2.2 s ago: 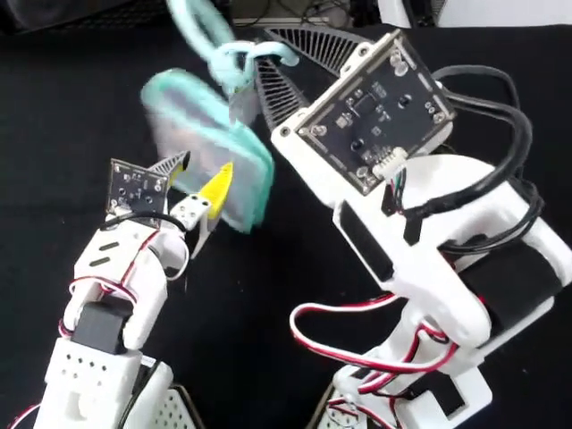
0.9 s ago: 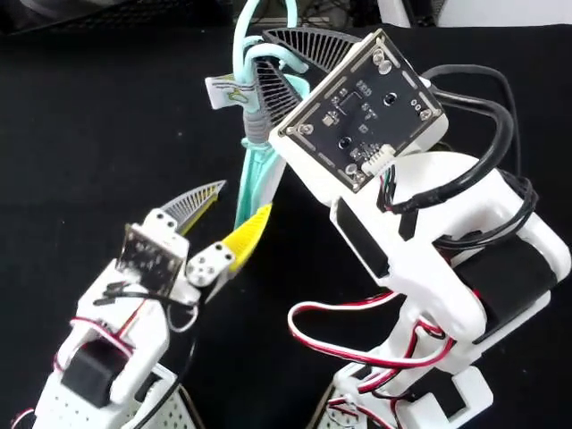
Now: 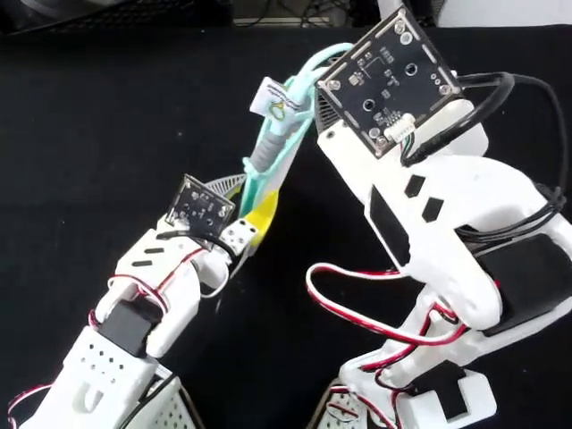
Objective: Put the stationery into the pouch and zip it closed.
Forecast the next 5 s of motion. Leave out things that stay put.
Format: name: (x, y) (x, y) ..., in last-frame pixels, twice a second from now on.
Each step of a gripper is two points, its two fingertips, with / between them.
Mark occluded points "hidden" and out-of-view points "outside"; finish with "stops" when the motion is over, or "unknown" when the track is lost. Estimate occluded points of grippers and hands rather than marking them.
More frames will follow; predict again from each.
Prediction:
translucent teal zipper pouch: (273, 161) (275, 158) (272, 162) (268, 175) (264, 188) (264, 193) (264, 199) (264, 204) (263, 204) (258, 204) (246, 199)
left gripper: (254, 175)/(279, 187) (259, 162)/(287, 176) (265, 164)/(276, 171) (253, 180)/(265, 188) (242, 196)/(253, 206) (239, 202)/(249, 212) (235, 208)/(246, 218) (233, 213)/(243, 223) (232, 212)/(243, 222) (225, 211)/(236, 220) (211, 205)/(222, 212)
right gripper: (318, 71)/(325, 59) (322, 72)/(331, 60) (344, 81)/(357, 63) (380, 62)/(391, 47) (416, 42)/(426, 30) (440, 38)/(451, 27) (464, 34)/(475, 24) (484, 28)/(495, 19) (472, 21)/(485, 10) (407, 41)/(432, 22) (361, 81)/(399, 59)

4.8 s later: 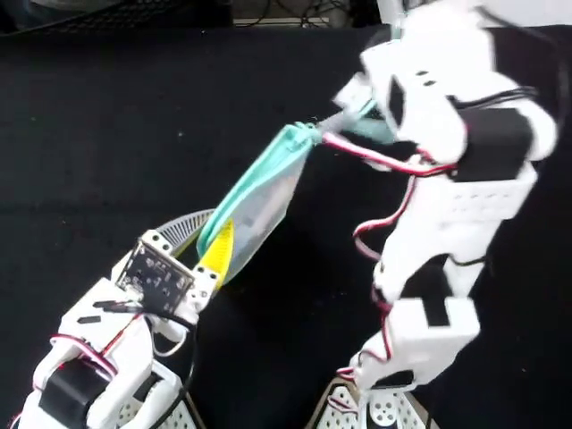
translucent teal zipper pouch: (255, 204) (234, 191) (102, 150) (123, 167) (133, 225) (175, 226) (191, 240) (206, 254) stops
left gripper: (221, 210)/(231, 218) (196, 197)/(208, 203) (86, 154)/(98, 160) (131, 138)/(145, 149) (181, 182)/(193, 188) (214, 186)/(230, 192) (204, 175)/(234, 185) (194, 164)/(238, 177) (97, 215)/(134, 217) (100, 246)/(130, 248) (115, 255)/(135, 256)
right gripper: (367, 54)/(399, 29) (352, 122)/(399, 105) (390, 186)/(421, 177) (374, 215)/(390, 212) (374, 213)/(386, 212) (374, 216)/(386, 214) (374, 216)/(386, 214) (374, 216)/(386, 214) (374, 216)/(386, 214) (368, 264)/(380, 261) (368, 282)/(380, 279)

